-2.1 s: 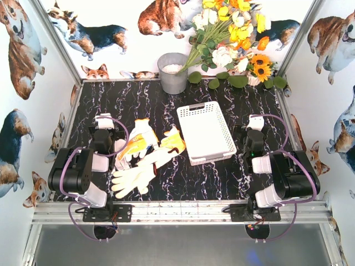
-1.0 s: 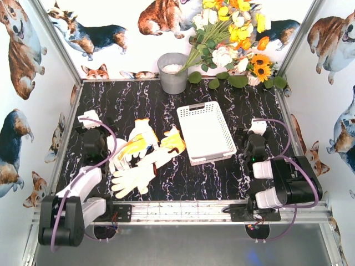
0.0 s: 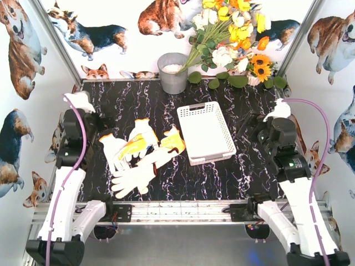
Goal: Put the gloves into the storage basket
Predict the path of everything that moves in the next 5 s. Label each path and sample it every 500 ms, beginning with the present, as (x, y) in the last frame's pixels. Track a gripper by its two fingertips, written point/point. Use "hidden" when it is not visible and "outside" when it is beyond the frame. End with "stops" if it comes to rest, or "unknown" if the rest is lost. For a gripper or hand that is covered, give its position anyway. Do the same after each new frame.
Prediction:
white perforated storage basket: (206, 133) (206, 133) (206, 133) (208, 132) (216, 126) stops
white glove with yellow palm: (170, 143) (170, 143) (170, 143) (170, 143) (170, 143) (170, 142) (165, 134) (163, 139) (165, 158) (164, 167) (165, 168)
robot's left gripper: (92, 118)/(113, 113) (131, 133)/(150, 133) (127, 147)/(144, 143) (135, 142)/(148, 140) (164, 132)/(177, 133) (176, 134)/(181, 134) (171, 125)/(171, 125) (168, 128)/(168, 128) (170, 153)/(170, 153) (170, 163)/(170, 163) (170, 163)/(170, 163)
robot's right gripper: (235, 123)/(253, 126) (197, 147)/(212, 145) (168, 158)/(177, 156) (181, 146)/(188, 146) (191, 137)/(200, 138) (190, 138)/(203, 140) (197, 138)/(213, 138) (190, 151)/(202, 143) (178, 153)/(184, 141) (171, 166)/(172, 154) (177, 170)/(177, 168)

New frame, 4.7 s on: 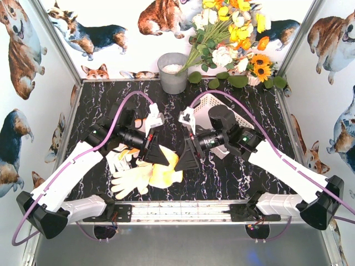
white perforated storage basket: (217, 125) (217, 125) (217, 125) (217, 125) (220, 120) (220, 117) stops
white glove with yellow palm: (164, 168) (165, 168) (185, 175) (190, 157) (189, 173) (191, 174) (192, 175) (196, 173) (198, 170) (197, 166) (194, 166)
robot's left gripper: (170, 164)/(170, 164) (170, 160)/(170, 161) (160, 141)/(170, 147) (155, 142)/(167, 143) (158, 152)/(171, 152) (174, 165)/(184, 167) (183, 171)/(188, 171) (187, 169)/(190, 169) (195, 162)/(198, 163) (185, 160)/(187, 160) (183, 160)/(189, 161)
robot's right gripper: (174, 169)/(174, 161) (178, 169)/(178, 169) (189, 171)/(189, 171) (192, 151)/(192, 151) (197, 184)/(197, 184) (199, 181)/(200, 181) (204, 173)/(209, 174) (200, 176)/(203, 176) (206, 179)/(210, 179) (198, 172)/(202, 173) (193, 172)/(201, 173)

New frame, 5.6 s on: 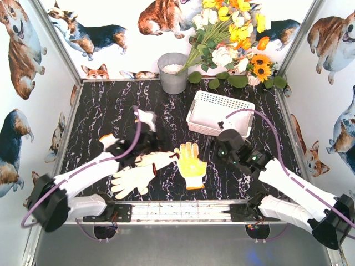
white glove with yellow palm: (136, 145) (136, 145) (137, 146) (137, 143) (142, 139) (155, 143) (161, 150) (167, 157) (173, 161) (179, 164) (192, 162)
robot's left gripper: (155, 141)/(172, 142) (132, 142)/(148, 141) (138, 142)/(143, 142) (139, 143)/(139, 143) (140, 131)/(140, 131) (158, 138)/(158, 138) (169, 148)/(169, 148) (173, 150)/(173, 150) (177, 149)/(177, 149) (165, 140)/(174, 143) (162, 148)/(173, 157)
robot's right gripper: (198, 156)/(209, 157) (199, 160)/(209, 161) (199, 160)/(209, 162) (199, 161)/(209, 163) (193, 158)/(203, 157) (191, 155)/(199, 145) (185, 164)/(192, 147) (180, 164)/(185, 146) (183, 151)/(184, 149) (188, 155)/(188, 154) (196, 158)/(196, 158)

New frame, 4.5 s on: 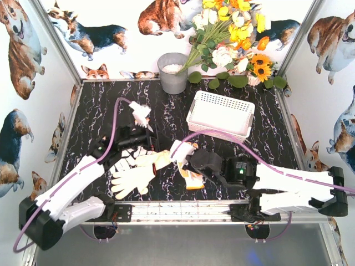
white glove with yellow palm: (179, 164) (192, 162) (197, 169) (198, 172) (198, 174) (198, 176) (196, 175) (185, 175) (185, 174) (193, 172) (199, 173)
robot's left gripper: (165, 140)/(174, 143) (162, 148)/(173, 157) (188, 157)/(195, 171) (195, 166)/(199, 174) (193, 174)/(195, 178) (189, 172)/(193, 179) (187, 172)/(187, 172) (171, 169)/(171, 169) (169, 163)/(169, 163) (184, 158)/(185, 158) (178, 148)/(192, 157)
robot's right gripper: (188, 155)/(188, 154) (196, 158)/(196, 158) (205, 165)/(206, 164) (210, 170)/(210, 170) (208, 173)/(208, 173) (204, 174)/(204, 174) (202, 175)/(203, 175) (193, 179)/(193, 179) (192, 180)/(192, 180) (197, 183)/(201, 184) (201, 187)/(208, 189)

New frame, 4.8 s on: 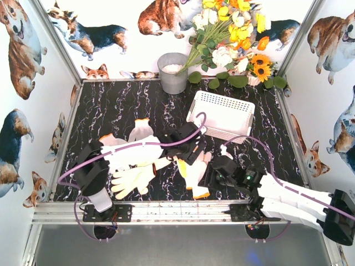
white glove with yellow palm: (199, 173) (200, 173) (200, 173) (200, 173) (200, 173) (199, 169) (194, 156) (189, 136) (186, 130) (187, 128) (188, 132)
robot's left gripper: (182, 151)/(193, 159) (175, 162)/(189, 166) (187, 189)/(195, 189) (192, 194)/(197, 194) (196, 196)/(197, 196) (200, 182)/(200, 182) (190, 152)/(190, 152) (184, 127)/(184, 127) (182, 128)/(182, 128) (183, 123)/(183, 123) (182, 130)/(182, 130)
robot's right gripper: (199, 184)/(205, 186) (203, 191)/(210, 193) (206, 195)/(211, 197) (206, 196)/(211, 198) (207, 197)/(209, 197) (205, 184)/(205, 184) (201, 158)/(201, 158) (194, 133)/(194, 133) (190, 131)/(190, 131) (189, 120)/(189, 120) (192, 129)/(192, 129)

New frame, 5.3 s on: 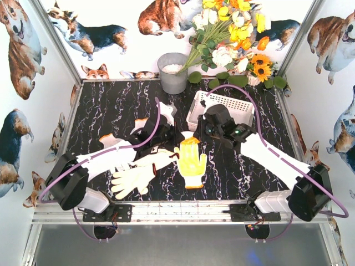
white glove with yellow palm: (191, 165) (191, 165) (191, 165) (191, 166) (191, 168) (191, 170) (191, 170) (192, 171) (192, 171) (192, 171) (193, 175)
white glove with yellow palm: (189, 137) (190, 141) (191, 146) (191, 150) (191, 156) (192, 161) (192, 164) (192, 165) (192, 166) (192, 166) (193, 169)
robot's left gripper: (185, 138)/(185, 138) (189, 145)/(189, 145) (188, 154)/(188, 154) (188, 166)/(188, 166) (186, 171)/(186, 171) (187, 177)/(187, 177) (184, 184)/(186, 185) (185, 183)/(188, 183) (184, 184)/(187, 184) (187, 185)/(187, 185) (188, 190)/(188, 190)
robot's right gripper: (195, 134)/(195, 134) (199, 141)/(199, 141) (198, 152)/(198, 152) (197, 163)/(197, 163) (196, 170)/(196, 170) (199, 179)/(199, 179) (199, 184)/(199, 184) (199, 187)/(199, 187) (199, 187)/(199, 187) (200, 186)/(200, 186) (203, 190)/(203, 190)

